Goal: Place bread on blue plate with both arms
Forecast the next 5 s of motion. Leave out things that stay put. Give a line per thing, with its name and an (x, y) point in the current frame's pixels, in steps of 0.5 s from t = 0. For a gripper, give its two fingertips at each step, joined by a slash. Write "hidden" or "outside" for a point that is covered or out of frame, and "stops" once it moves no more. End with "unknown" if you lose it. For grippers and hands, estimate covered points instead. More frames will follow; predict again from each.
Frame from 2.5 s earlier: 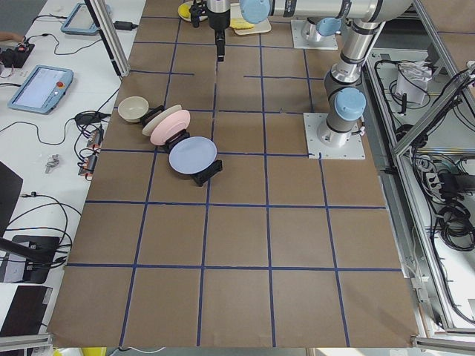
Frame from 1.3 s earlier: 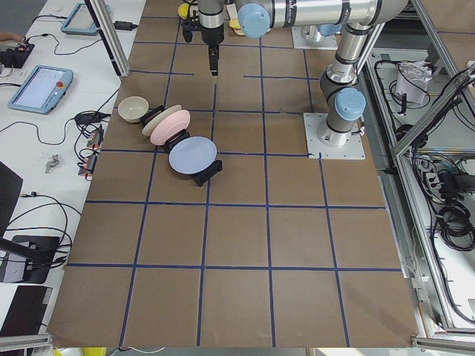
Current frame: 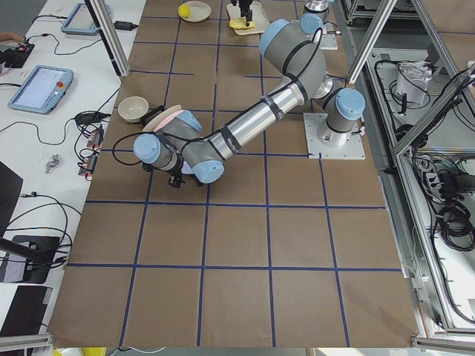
blue plate: (193, 155) (193, 155) (192, 154) (191, 154) hidden hidden hidden (214, 62) (213, 64) (212, 66) (211, 69)
yellow bread: (241, 24) (242, 25) hidden hidden hidden (232, 0) (232, 0) (232, 0) (229, 4) (226, 10) (222, 15)
robot's left gripper: (184, 181)/(188, 160) (187, 180)/(190, 161) (190, 172)/(191, 166) (188, 168)/(189, 165) (191, 164)/(191, 161) (203, 144)/(203, 142) (219, 106)/(219, 103) (214, 80)/(214, 78) (210, 72)/(210, 70) (210, 73)/(210, 71) (206, 76)/(206, 67)
robot's right gripper: (247, 27)/(243, 19) (246, 28)/(243, 23) (240, 14)/(239, 13) outside outside outside outside outside (237, 0)/outside (237, 2)/(237, 1) (230, 12)/(230, 11)

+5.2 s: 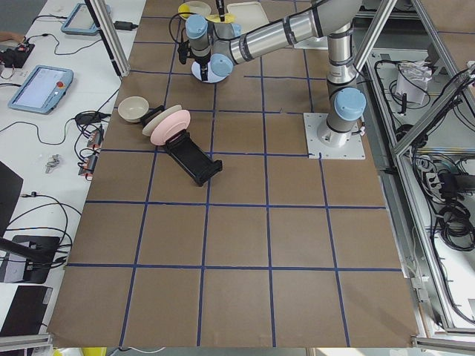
yellow bread: (220, 18) (211, 40) (203, 62) (205, 64) stops
robot's left gripper: (206, 79)/(206, 64) (213, 78)/(213, 62) (215, 68)/(216, 53) (215, 64)/(216, 49) (214, 63)/(215, 48) (218, 65)/(217, 50) (223, 65)/(222, 50) stops
robot's right gripper: (223, 22)/(223, 21) (207, 49)/(207, 48) (209, 65)/(208, 60) (206, 61)/(205, 51) (205, 37)/(203, 27) (213, 5)/outside outside outside stops

